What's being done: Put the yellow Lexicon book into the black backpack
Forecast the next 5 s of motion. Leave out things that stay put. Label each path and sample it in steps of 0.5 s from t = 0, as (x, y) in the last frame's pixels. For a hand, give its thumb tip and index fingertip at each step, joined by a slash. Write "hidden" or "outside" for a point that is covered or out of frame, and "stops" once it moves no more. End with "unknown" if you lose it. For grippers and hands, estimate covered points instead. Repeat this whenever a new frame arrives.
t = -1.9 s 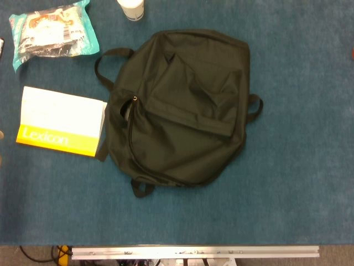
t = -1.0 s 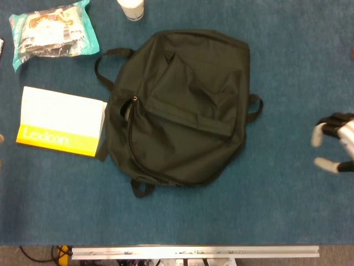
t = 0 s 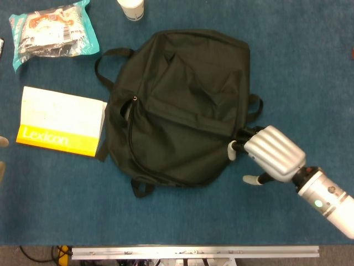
yellow and white Lexicon book: (60, 121) (60, 121) (60, 121) (61, 122) (64, 120) (66, 115) (66, 103) (65, 93) (64, 93) (62, 103) (57, 108)
left robot hand: (3, 164)/(7, 142) (35, 160)/(48, 137) (55, 154)/(74, 127) (47, 151)/(65, 122) (51, 149)/(68, 120) (59, 144)/(75, 117) (66, 129)/(75, 116) (65, 114)/(70, 106) (62, 113)/(66, 107) (58, 126)/(60, 121) (54, 132)/(57, 128)
right robot hand: (243, 178)/(232, 160) (256, 163)/(247, 142) (264, 154)/(257, 132) (268, 154)/(261, 132) (271, 154)/(265, 132) (273, 152)/(267, 130) (277, 150)/(270, 127) (277, 150)/(271, 127) (270, 155)/(263, 132) (247, 171)/(236, 150) (215, 187)/(200, 168)

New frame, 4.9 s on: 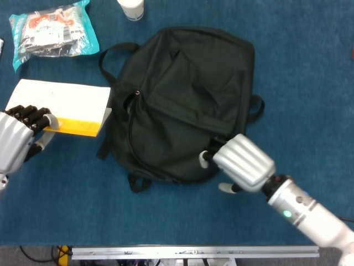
yellow and white Lexicon book: (56, 108) (58, 110) (58, 112) (57, 112) (56, 112) (58, 112) (70, 117) (100, 127) (133, 133) (150, 139) (163, 148)
black backpack: (181, 105) (181, 105) (181, 105) (182, 104) (187, 103) (195, 103) (197, 103) (198, 102) (196, 102) (195, 102) (192, 103)
left robot hand: (54, 132)/(57, 127) (54, 134)/(58, 130) (55, 136)/(59, 132) (53, 136)/(56, 132) (51, 137)/(55, 132) (51, 137)/(55, 132) (60, 141)/(63, 137) (83, 151)/(86, 146) (113, 153)/(116, 149) (130, 156)/(132, 152) (143, 163)/(145, 159)
right robot hand: (220, 186)/(205, 167) (196, 188)/(181, 171) (181, 184)/(165, 168) (184, 173)/(171, 160) (196, 159)/(187, 149) (212, 131)/(206, 123) (216, 99)/(212, 93) (211, 91)/(206, 84) (193, 93)/(188, 86) (185, 93)/(181, 86) (178, 96)/(173, 88)

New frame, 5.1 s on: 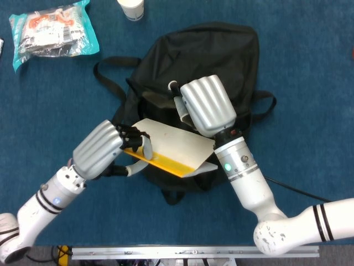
yellow and white Lexicon book: (166, 147) (169, 126) (163, 120) (166, 123) (170, 129) (176, 135) (176, 123) (171, 106) (171, 111) (171, 120) (169, 125)
black backpack: (191, 104) (190, 105) (188, 106) (188, 106) (188, 106) (188, 107) (188, 107) (184, 108) (184, 110) stops
left robot hand: (147, 162)/(149, 158) (149, 142)/(151, 138) (150, 136)/(152, 132) (163, 143)/(165, 135) (166, 149)/(169, 132) (158, 150)/(166, 118) (155, 140)/(164, 112) (153, 126)/(155, 106) (150, 129)/(154, 101) (141, 137)/(151, 96) (123, 141)/(138, 93)
right robot hand: (175, 98)/(171, 90) (171, 103)/(167, 95) (162, 108)/(157, 99) (160, 108)/(155, 100) (163, 106)/(158, 97) (170, 103)/(164, 94) (174, 101)/(168, 93) (173, 102)/(168, 94) (173, 102)/(167, 94) (178, 100)/(172, 92) (183, 102)/(176, 94)

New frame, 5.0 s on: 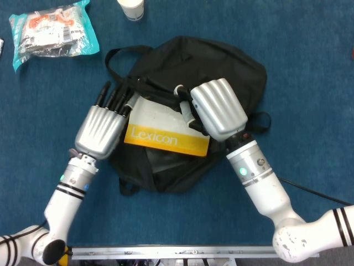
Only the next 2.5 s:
left robot hand: (123, 141)/(138, 93) (81, 124)/(92, 70) (57, 110)/(59, 53) (51, 106)/(48, 47) (32, 126)/(36, 76) (2, 151)/(1, 108)
right robot hand: (183, 102)/(176, 94) (183, 124)/(176, 116) (183, 161)/(159, 116) (218, 137)/(199, 90) (325, 109)/(324, 103) outside

